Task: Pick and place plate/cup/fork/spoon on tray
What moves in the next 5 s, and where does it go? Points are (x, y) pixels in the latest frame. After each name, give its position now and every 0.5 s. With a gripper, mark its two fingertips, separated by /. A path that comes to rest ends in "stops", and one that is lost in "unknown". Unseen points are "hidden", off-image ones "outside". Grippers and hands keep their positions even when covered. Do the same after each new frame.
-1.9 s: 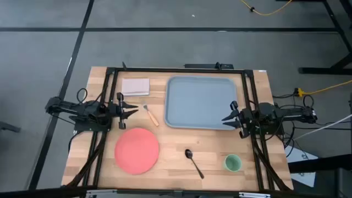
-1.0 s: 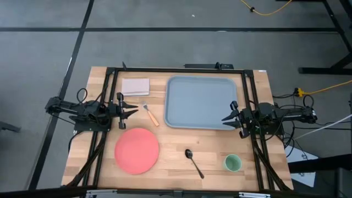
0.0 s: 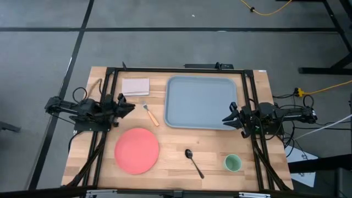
pink plate: (137, 151) (137, 151) (137, 151) (137, 151) (137, 151) (137, 151) (137, 151) (137, 151) (138, 154) (141, 157) (151, 149)
robot's left gripper: (134, 106)/(133, 108) (140, 109)/(141, 111) (140, 112)/(141, 115) (141, 117)/(143, 120) (147, 108)/(149, 111) (142, 123)/(143, 126) (143, 122)/(143, 126) (143, 129)/(143, 132) (141, 134)/(141, 137) (141, 135)/(141, 136) (149, 129)/(149, 129)

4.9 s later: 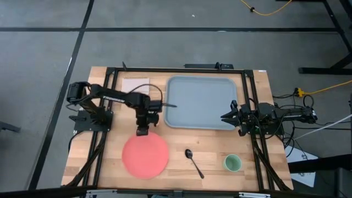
pink plate: (145, 155) (172, 124) (195, 100) (202, 100) (203, 100) (203, 99) (203, 101) (204, 104) stops
robot's left gripper: (146, 134)/(146, 134) (170, 92)/(170, 92) (184, 90)/(184, 90) (188, 89)/(188, 89) (189, 89)/(189, 90) (189, 88)/(189, 89) (188, 89)/(190, 91) (189, 91)/(190, 93) (183, 97)/(184, 100) (183, 101)/(184, 104) (183, 105)/(183, 108)

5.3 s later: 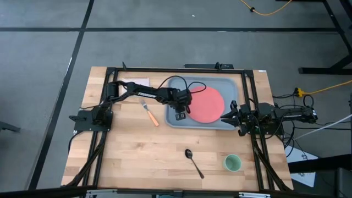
robot's left gripper: (184, 106)/(184, 109) (190, 104)/(190, 107) (177, 101)/(177, 104) (155, 110)/(155, 113) (163, 107)/(163, 110) (166, 105)/(166, 109) (165, 100)/(165, 104) stops
robot's right gripper: (221, 120)/(221, 117) (221, 120)/(221, 117) (226, 116)/(225, 113) (253, 126)/(250, 124) (250, 145)/(246, 142) (240, 146)/(239, 143) (235, 153)/(235, 151) (235, 161)/(235, 159) (231, 159)/(230, 156) (229, 159)/(229, 156) (228, 159)/(227, 156)

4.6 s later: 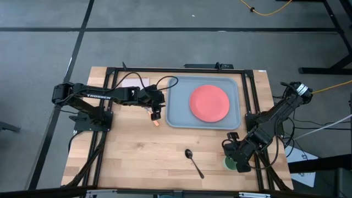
green cup: (232, 162) (232, 162) (232, 162) (231, 162) (227, 157) (216, 118) (227, 87) (223, 74) (228, 74) (229, 75) (229, 82)
robot's left gripper: (165, 102)/(166, 105) (165, 102)/(166, 105) (165, 102)/(166, 105) (165, 102)/(166, 105) (165, 102)/(166, 105) (165, 102)/(166, 105) (164, 102)/(165, 106) (164, 102)/(165, 105) (163, 95)/(164, 99) stops
robot's right gripper: (229, 158)/(228, 155) (229, 157)/(228, 154) (230, 156)/(229, 153) (229, 157)/(228, 153) (225, 154)/(225, 153) (219, 110)/(219, 110) (230, 85)/(230, 85) (225, 75)/(225, 75) (233, 73)/(233, 73) (230, 73)/(230, 73) (232, 80)/(232, 80)

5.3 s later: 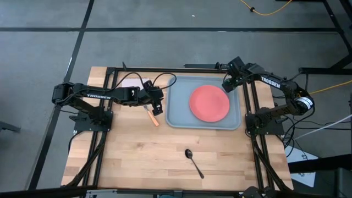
robot's right gripper: (233, 84)/(233, 83) (232, 84)/(233, 83) (233, 84)/(234, 83) (233, 83)/(234, 83) (233, 84)/(234, 83) (232, 85)/(234, 84) (233, 83)/(235, 82) (233, 80)/(236, 79) (226, 82)/(228, 81) (217, 109)/(217, 107) (211, 124)/(211, 122)

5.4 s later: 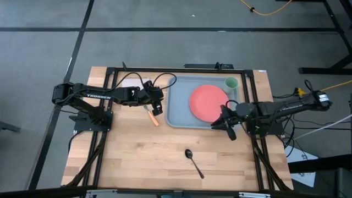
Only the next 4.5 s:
robot's left gripper: (162, 95)/(164, 98) (162, 95)/(164, 98) (162, 95)/(164, 98) (163, 95)/(164, 98) (163, 95)/(164, 98) (163, 95)/(164, 98) (167, 95)/(168, 99) (163, 109)/(165, 111) (159, 119)/(161, 121) (149, 126)/(151, 128)
robot's right gripper: (212, 128)/(211, 126) (220, 119)/(219, 116) (225, 111)/(225, 109) (221, 111)/(221, 108) (220, 111)/(220, 109) stops

